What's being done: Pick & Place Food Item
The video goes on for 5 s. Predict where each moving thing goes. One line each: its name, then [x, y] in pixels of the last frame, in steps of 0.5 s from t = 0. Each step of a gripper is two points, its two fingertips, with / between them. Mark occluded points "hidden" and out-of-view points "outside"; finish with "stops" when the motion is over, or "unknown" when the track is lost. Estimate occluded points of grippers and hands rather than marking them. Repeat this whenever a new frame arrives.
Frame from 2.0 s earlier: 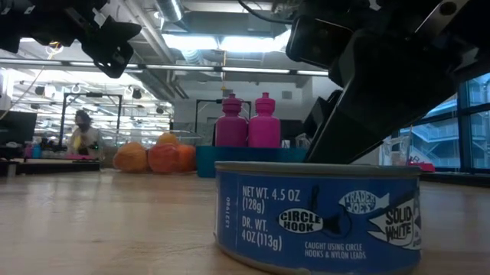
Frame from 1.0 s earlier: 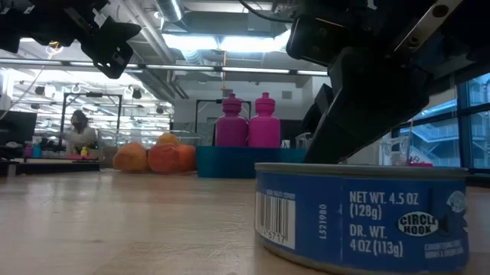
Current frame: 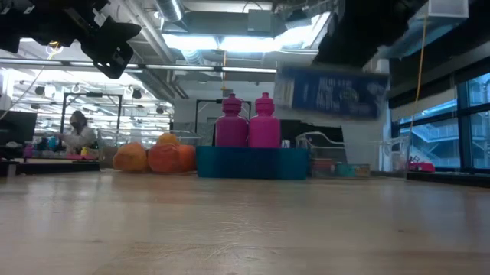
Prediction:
blue tuna can: [332, 92] [324, 57] [339, 61] [353, 75] [353, 88] [345, 98] [341, 105] [336, 129] [338, 152] [337, 160] [336, 162]
robot's right gripper: [308, 77]/[308, 77] [305, 36]/[305, 36] [326, 44]/[326, 44] [342, 59]/[342, 59] [353, 77]/[353, 77] [346, 85]/[346, 85] [347, 94]/[347, 94] [342, 118]/[342, 118] [343, 143]/[343, 143] [348, 155]/[348, 155] [347, 155]/[348, 156]

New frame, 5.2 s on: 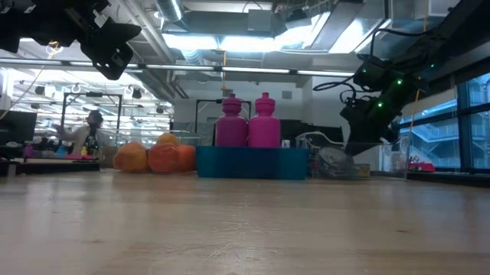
robot's left gripper: [136, 27]/outside [140, 28]/outside [141, 15]/outside [127, 11]/[125, 7] [119, 23]/[119, 23] [128, 41]/[128, 41] [132, 56]/[131, 56] [131, 64]/[131, 64] [127, 75]/[127, 75] [129, 63]/[129, 63] [131, 60]/[131, 60]
robot's right gripper: [343, 154]/[348, 156] [332, 134]/[343, 138] [331, 77]/[335, 83] [344, 44]/[344, 44] [367, 32]/[366, 32] [381, 34]/[381, 34] [380, 62]/[380, 62] [382, 68]/[382, 68] [388, 65]/[388, 65] stops

